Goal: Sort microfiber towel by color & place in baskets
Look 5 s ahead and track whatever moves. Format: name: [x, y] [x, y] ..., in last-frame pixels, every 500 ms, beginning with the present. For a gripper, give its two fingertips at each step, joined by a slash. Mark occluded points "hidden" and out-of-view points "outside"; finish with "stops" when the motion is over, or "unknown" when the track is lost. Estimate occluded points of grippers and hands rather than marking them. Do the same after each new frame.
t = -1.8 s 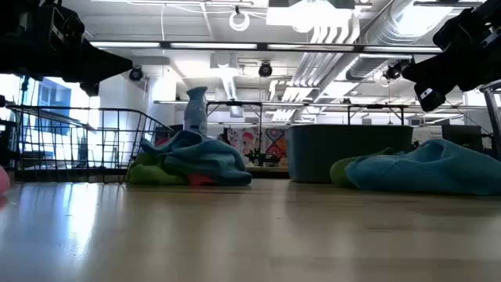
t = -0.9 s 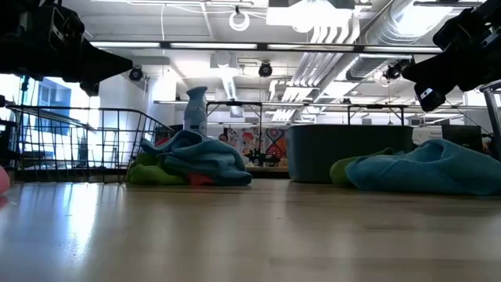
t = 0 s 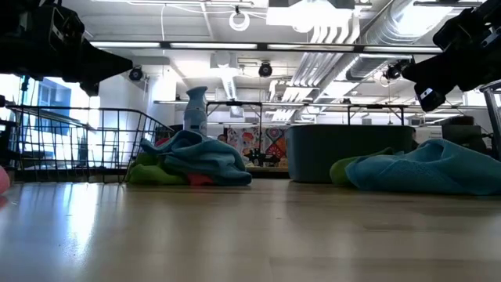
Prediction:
robot's right gripper: [404, 76]/[404, 76] [404, 76]/[404, 76] [404, 76]/[404, 76] [404, 76]/[404, 76] [404, 76]/[404, 76] [401, 59]/[401, 59] [390, 30]/[390, 30] [406, 3]/[406, 3] outside outside outside

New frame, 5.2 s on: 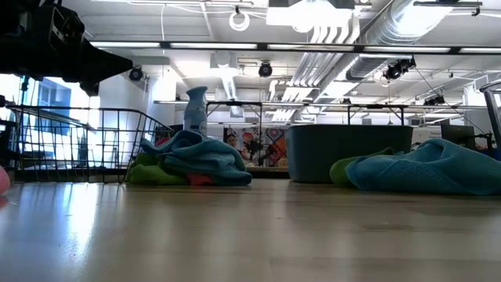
blue microfiber towel: [427, 168] [427, 168] [427, 168] [427, 168] [427, 168] [427, 168] [427, 170] [430, 167] [392, 114] [355, 60] [324, 47]
robot's right gripper: outside outside/[401, 16] [403, 39]/[419, 53] [403, 45]/[423, 56] [409, 97]/[437, 108] [422, 142]/[455, 144] [422, 165]/[450, 161] [431, 155]/[433, 155] [398, 71]/[398, 71] outside [329, 24]/[330, 24]

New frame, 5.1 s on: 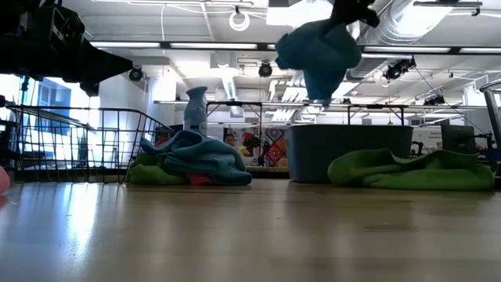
blue microfiber towel: [320, 56] [324, 103] [351, 109] [356, 139] [350, 147] hidden hidden hidden hidden hidden hidden
robot's right gripper: [326, 35]/[327, 35] [328, 82]/[328, 82] [353, 87]/[354, 87] [354, 117]/[354, 117] [348, 131]/[348, 131] [342, 134]/[350, 135] [335, 131]/[355, 135] [307, 74]/[322, 82] [299, 57]/[310, 68] [326, 28]/[331, 48] [336, 13]/[333, 41]

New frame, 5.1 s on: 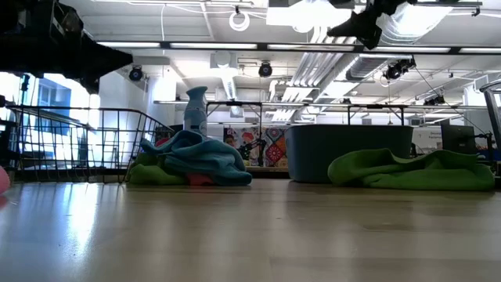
blue microfiber towel: [200, 157] [200, 157] [200, 157] [200, 157] [200, 157] [200, 157] [200, 158] [201, 159] [208, 141] [233, 89] [255, 58]
robot's left gripper: [135, 56]/[135, 56] [123, 5]/[123, 5] outside [185, 15]/[189, 8] [202, 66]/[212, 57] [203, 121]/[215, 119] [198, 149]/[210, 150] [204, 151]/[205, 151] [215, 114]/[215, 114] [240, 27]/[240, 27] outside
robot's right gripper: [330, 4]/[328, 34] outside/[317, 12] outside/[316, 11] outside/[319, 7] outside/[332, 3] outside/[332, 4] outside/[332, 6] outside/[332, 6] outside/[333, 7] outside outside

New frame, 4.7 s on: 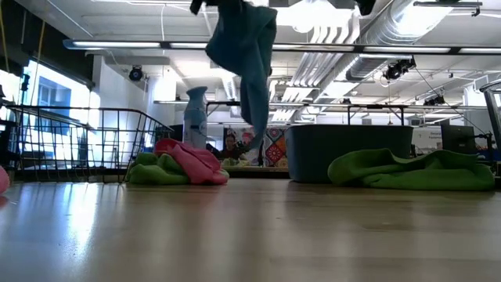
blue microfiber towel: [247, 63] [260, 55] [266, 47] [252, 49] [273, 49] [260, 47] [277, 46] [308, 45] [358, 45] [362, 42] [335, 45]
robot's left gripper: [243, 5]/[243, 5] outside outside outside outside outside outside outside outside stops

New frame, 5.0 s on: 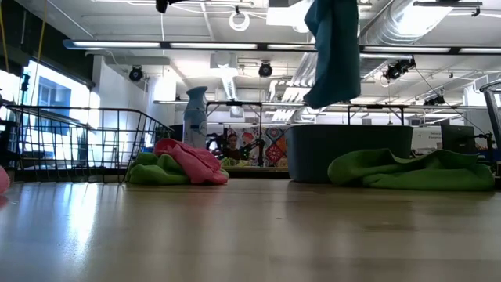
blue microfiber towel: [335, 45] [337, 74] [346, 107] hidden hidden hidden hidden hidden hidden hidden hidden
robot's right gripper: outside [331, 27]/[331, 27] [336, 64]/[336, 64] [333, 104]/[333, 104] [335, 138]/[335, 138] [338, 153]/[338, 153] [335, 155]/[345, 158] [332, 143]/[347, 149] [333, 123]/[347, 130] [316, 73]/[326, 85] outside/[294, 16]

